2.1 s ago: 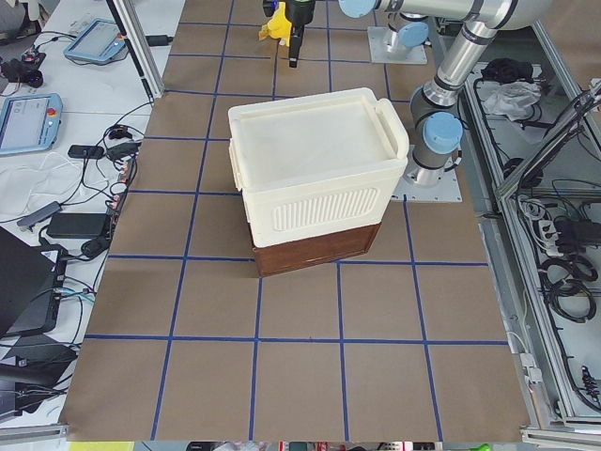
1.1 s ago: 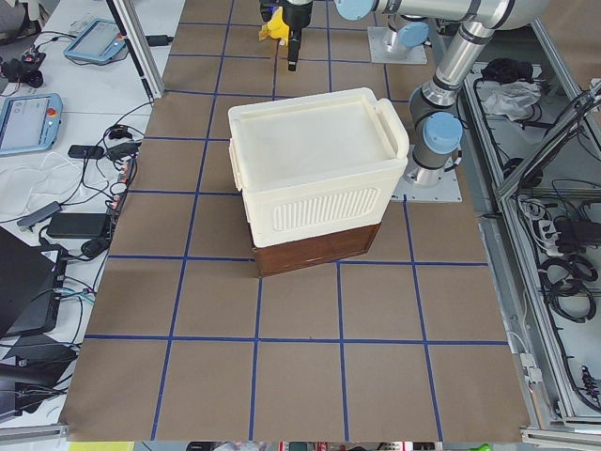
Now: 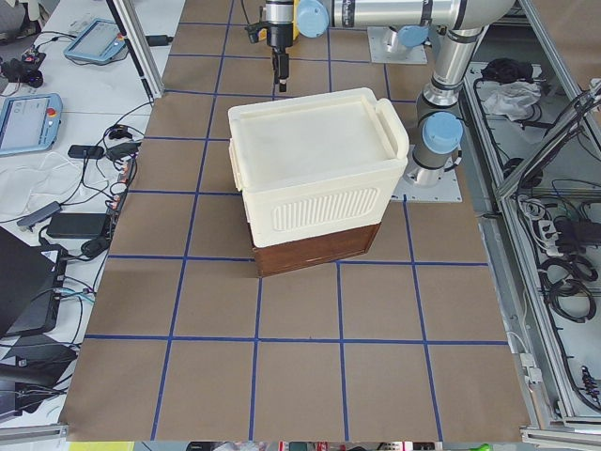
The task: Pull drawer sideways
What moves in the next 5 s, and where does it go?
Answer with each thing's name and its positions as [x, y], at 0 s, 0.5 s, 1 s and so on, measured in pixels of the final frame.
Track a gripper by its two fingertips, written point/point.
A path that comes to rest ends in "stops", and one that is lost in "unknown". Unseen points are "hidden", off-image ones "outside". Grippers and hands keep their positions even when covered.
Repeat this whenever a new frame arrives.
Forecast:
black robot gripper: [283, 91]/[281, 84] [280, 110]/[279, 102] [278, 128]/[276, 120] [276, 147]/[274, 138] [278, 154]/[276, 145] [280, 161]/[278, 151] [281, 163]/[279, 154] stops

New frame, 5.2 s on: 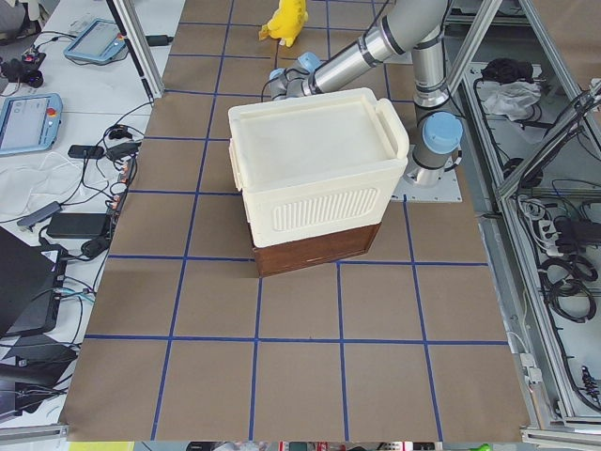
black robot gripper: [282, 163]/[281, 157] [282, 162]/[281, 157] [282, 161]/[281, 158] [281, 160]/[280, 157] [281, 160]/[280, 157] [280, 159]/[279, 156] [278, 157]/[277, 154] [277, 156]/[276, 153] [278, 153]/[277, 150] [279, 151]/[278, 148] [279, 148]/[278, 145]

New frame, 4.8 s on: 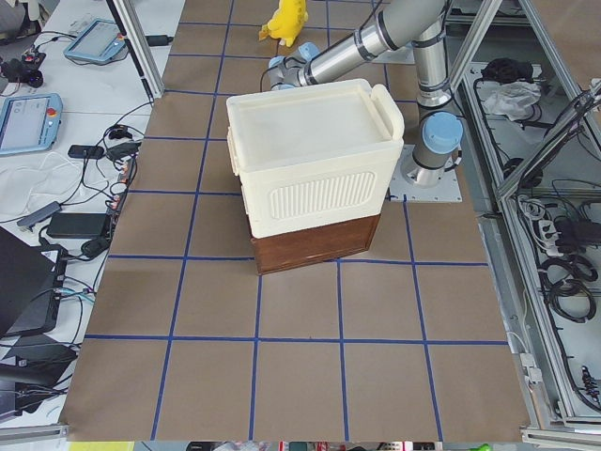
black robot gripper: [280, 149]/[279, 147] [278, 146]/[277, 143] [276, 142]/[275, 139] [275, 139]/[274, 136] [275, 138]/[274, 133] [275, 138]/[273, 130] [275, 129]/[274, 121] [273, 112]/[275, 105] [272, 95]/[276, 89] [272, 79]/[277, 73] [274, 63]/[278, 57]

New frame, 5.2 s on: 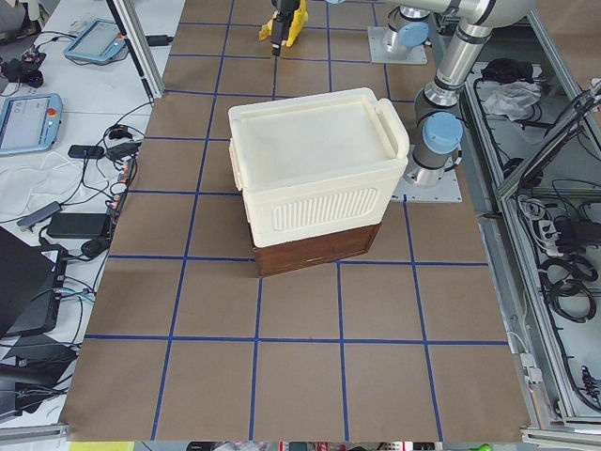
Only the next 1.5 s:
black robot gripper: [275, 55]/[278, 50] [276, 59]/[278, 55] [281, 62]/[282, 59] [291, 63]/[291, 60]

